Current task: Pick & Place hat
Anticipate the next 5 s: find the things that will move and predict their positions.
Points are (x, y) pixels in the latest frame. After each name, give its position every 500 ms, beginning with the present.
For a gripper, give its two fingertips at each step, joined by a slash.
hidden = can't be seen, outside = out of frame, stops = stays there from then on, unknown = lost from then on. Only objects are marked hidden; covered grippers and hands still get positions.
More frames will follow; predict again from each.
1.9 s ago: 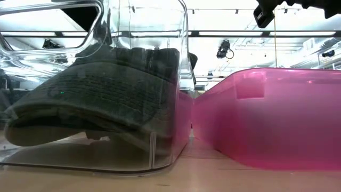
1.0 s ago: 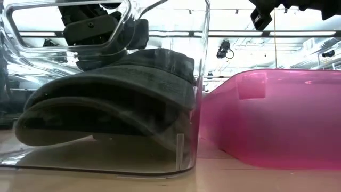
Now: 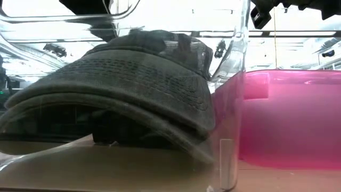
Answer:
maroon cap: hidden hidden hidden hidden hidden hidden hidden hidden (187, 22) (221, 22) (228, 24)
robot's left gripper: (118, 43)/(117, 43) (111, 46)/(110, 49) (114, 79)/(114, 81) (126, 90)/(126, 91) (122, 103)/(122, 106) (119, 116)/(119, 116) (147, 78)/(147, 78) (154, 51)/(154, 51) (169, 3)/(169, 3) (199, 5)/(199, 5) (199, 11)/(199, 11)
robot's right gripper: outside outside outside (231, 4)/(226, 16) (229, 18)/(226, 28) (229, 18)/(226, 28) (228, 16)/(225, 28) (229, 15)/(226, 30) outside/(227, 16) outside outside/(230, 16)

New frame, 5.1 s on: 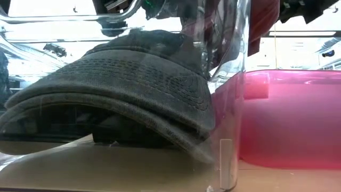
maroon cap: (228, 25) (223, 30) (220, 33) (224, 26) (234, 22) (264, 48) (280, 77) (282, 102) (284, 113) (287, 110) (290, 104)
clear plastic bin: (116, 92) (115, 92) (115, 92) (115, 92) (115, 92) (115, 92) (115, 92) (108, 92) (104, 92) stops
stack of dark gray caps: (115, 96) (113, 96) (112, 95) (112, 95) (112, 95) (112, 95) (112, 95) (103, 95) (97, 95) stops
pink plastic bin: (278, 119) (278, 119) (278, 119) (278, 119) (278, 119) (278, 119) (278, 119) (273, 119) (270, 119) stops
robot's left gripper: (199, 12)/(199, 12) (197, 14)/(197, 14) (197, 17)/(196, 18) (191, 16)/(188, 23) outside outside outside outside outside outside outside
robot's right gripper: (239, 1)/(226, 21) (219, 47)/(211, 63) (213, 54)/(213, 55) (223, 41)/(223, 41) (238, 30)/(238, 30) (275, 57)/(275, 57) (288, 74)/(288, 74) (292, 99)/(292, 99) (288, 108)/(289, 109) (305, 89)/(300, 95) (295, 33)/(278, 48)

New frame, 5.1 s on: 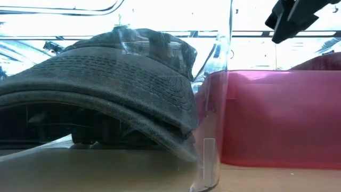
robot's left gripper: outside (128, 9)/(127, 4) (138, 51)/(136, 48) (131, 46)/(130, 43) (132, 45)/(129, 41) (124, 40)/(120, 36) (111, 43)/(106, 37) (97, 42)/(90, 35) (96, 44)/(88, 38) (95, 51)/(88, 46) (98, 61)/(93, 58)
robot's right gripper: (291, 25)/(275, 43) (252, 5)/(237, 22) (216, 32)/(207, 42) (202, 42)/(196, 50) (192, 36)/(187, 42) (230, 4)/(224, 12) outside/(265, 6) (286, 8)/(276, 19) (283, 16)/(272, 26) (278, 46)/(269, 53) (278, 45)/(269, 54)

